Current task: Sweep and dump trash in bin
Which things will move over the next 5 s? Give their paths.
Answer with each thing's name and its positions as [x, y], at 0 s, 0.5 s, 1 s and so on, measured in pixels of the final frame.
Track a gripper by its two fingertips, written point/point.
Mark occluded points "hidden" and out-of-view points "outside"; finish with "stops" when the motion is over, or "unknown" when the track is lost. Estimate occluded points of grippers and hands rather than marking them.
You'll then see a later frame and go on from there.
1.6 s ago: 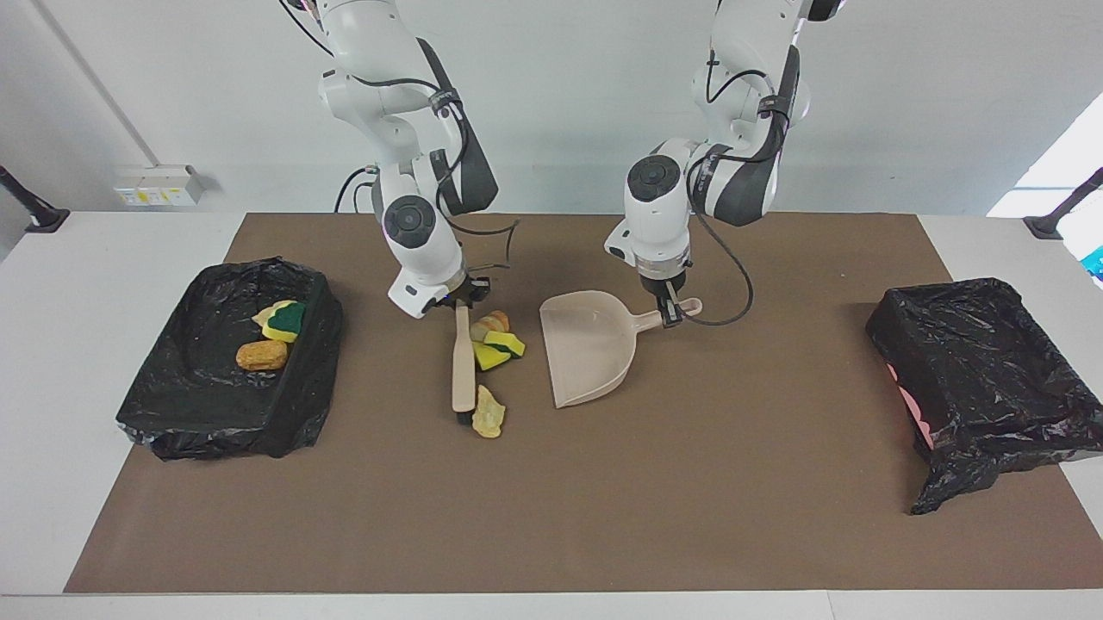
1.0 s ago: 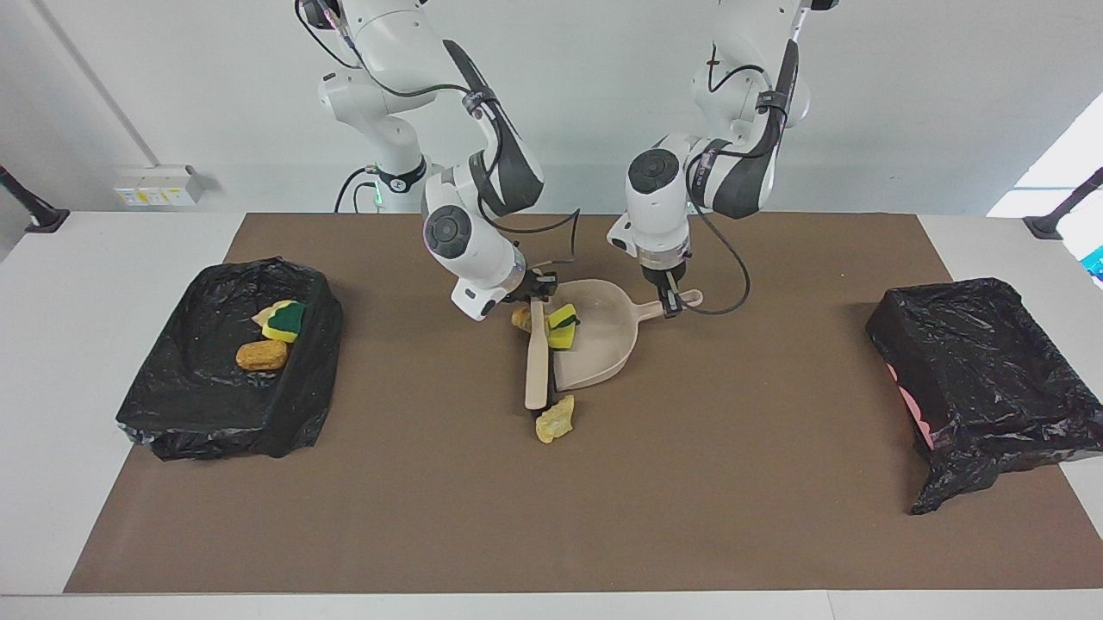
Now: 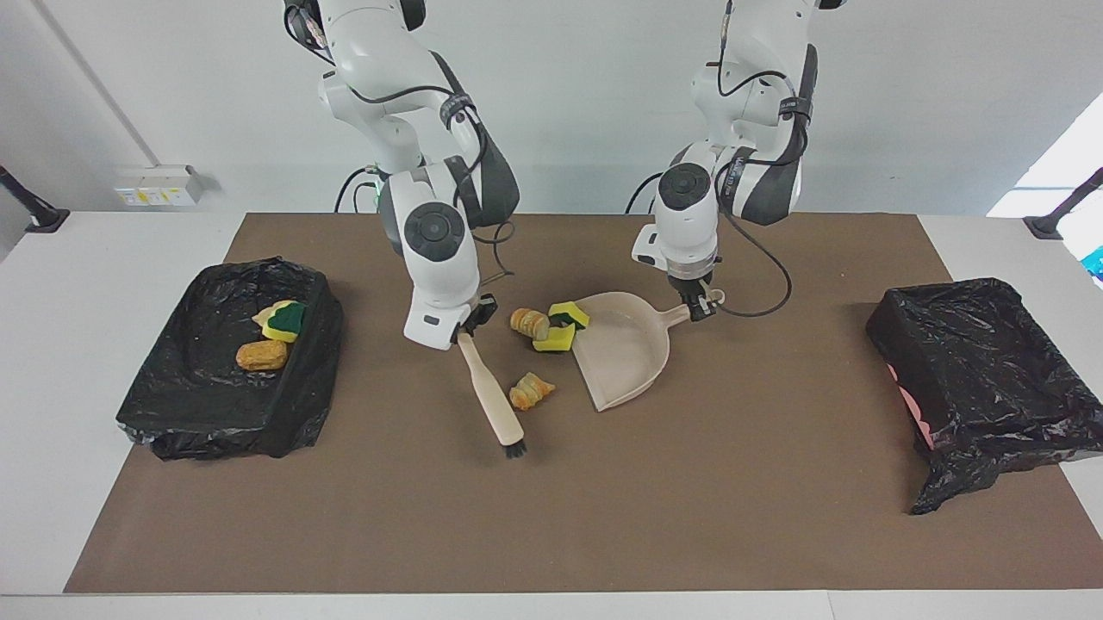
beige hand brush: [491, 393] [533, 369] [569, 352] [519, 330] [502, 307] [531, 307] [567, 313] [570, 317] [549, 280] [545, 272] [551, 267]
beige dustpan: [629, 344] [629, 344] [629, 344] [629, 344] [628, 342] [627, 341] [627, 341] [641, 343] [683, 341] [784, 337] [897, 327]
striped croissant piece: [529, 322] [531, 322] [537, 320] [541, 319] [541, 319] [561, 318] [596, 325] [608, 327] [652, 323] [748, 318] [856, 310]
croissant piece with pale side: [531, 391] [544, 372] [574, 351] [591, 343] [589, 339] [593, 339] [613, 351] [625, 355] [668, 353] [773, 350] [888, 341]
torn yellow-green sponge: [560, 327] [567, 323] [595, 320] [617, 320] [617, 318] [620, 318] [637, 327] [649, 331] [696, 331] [798, 323] [907, 309]
robot's left gripper: [688, 307]/[695, 319] [688, 307]/[696, 318] [688, 307]/[696, 318] [688, 306]/[696, 318] [690, 307]/[696, 319] [690, 307]/[696, 319] [691, 307]/[697, 319] [705, 311]/[711, 324] [751, 317]/[757, 331] [863, 301]/[873, 315] [974, 277]/[990, 289]
robot's right gripper: [456, 340]/[470, 334] [498, 323]/[510, 316] [554, 295]/[566, 289] [500, 275]/[513, 274] [498, 241]/[511, 242] [535, 253]/[547, 253] [566, 259]/[578, 257] [567, 261]/[579, 259] [539, 225]/[552, 224] [551, 221]/[562, 222] [552, 224]/[564, 224]

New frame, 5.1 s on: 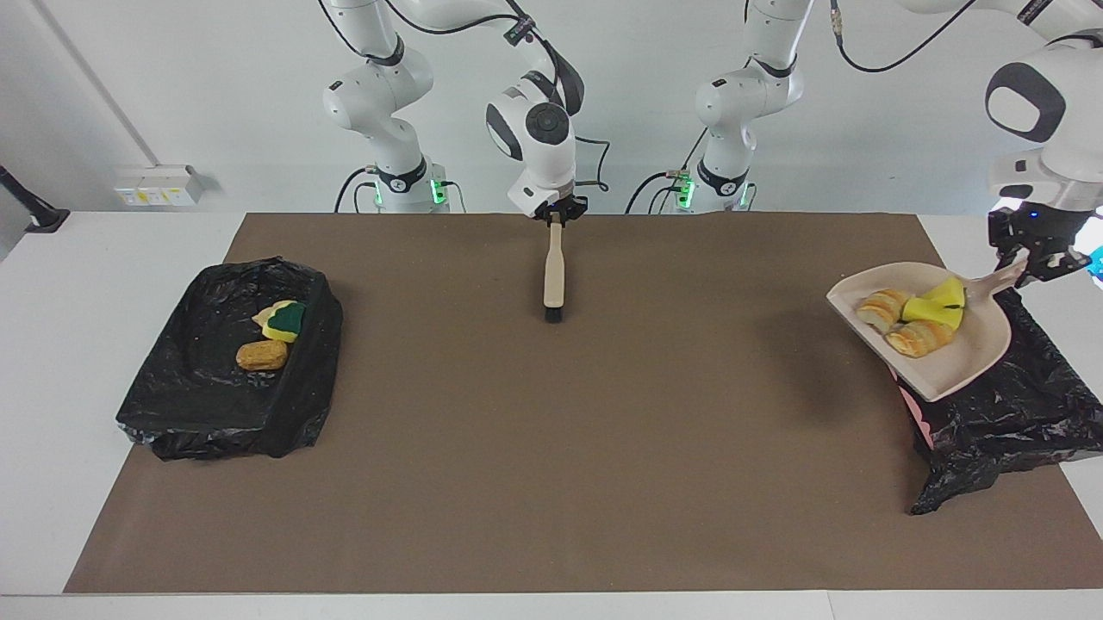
beige dustpan: [927, 324] [1000, 327] [1044, 329] [1056, 316] [1071, 293] [1082, 276] [1036, 303] [910, 361] [798, 396] [699, 434] [631, 460]
striped croissant piece: [884, 308] [958, 311] [991, 322] [978, 335] stops
croissant piece with pale side: [919, 338] [997, 342] [1030, 354] [1015, 374] [992, 390] stops
torn yellow-green sponge: [936, 305] [1016, 306] [1050, 314] [1037, 315] [1031, 322] [1032, 348] hidden [1027, 341] stops
robot's left gripper: [1011, 270]/[1029, 282] outside outside outside outside outside outside [991, 288]/[1010, 301] [849, 312]/[868, 322] [702, 354]/[721, 359] [621, 375]/[640, 378]
robot's right gripper: [551, 224]/[563, 224] [536, 239]/[576, 239] [448, 271]/[497, 276] [311, 245]/[367, 247] [248, 223]/[306, 225] stops

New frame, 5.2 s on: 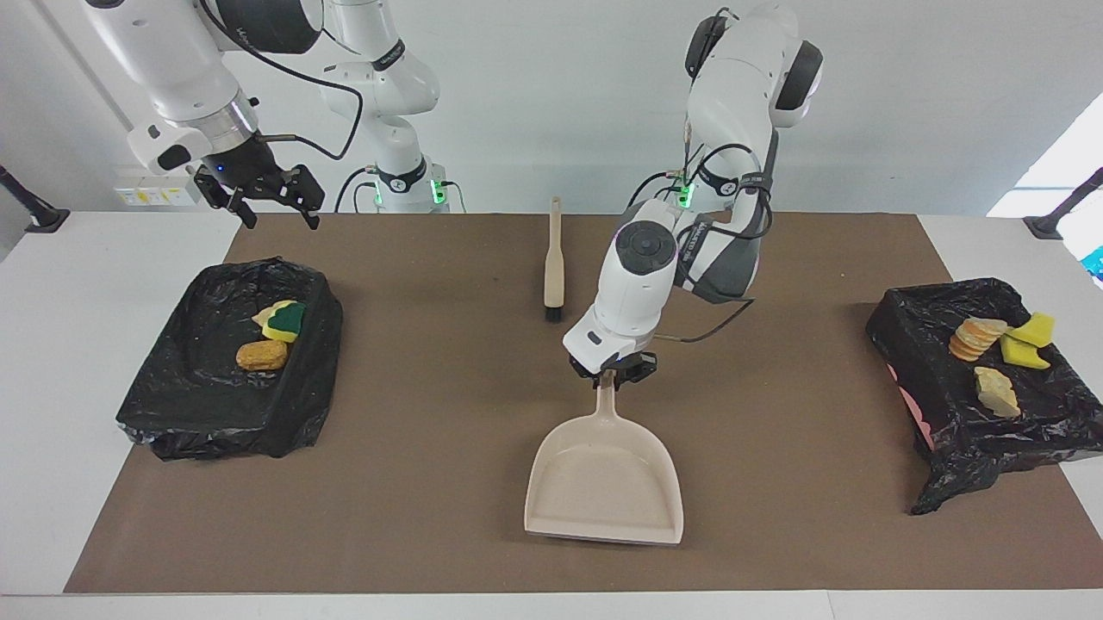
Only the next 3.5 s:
beige dustpan: [603, 470] [580, 467] [558, 454] stops
robot's left gripper: [595, 386]/[613, 387] [569, 384]/[585, 385] [555, 376]/[577, 378] [570, 363]/[620, 366] [666, 319]/[719, 320] [747, 278]/[805, 284] [829, 222]/[894, 228] [842, 217]/[906, 223]

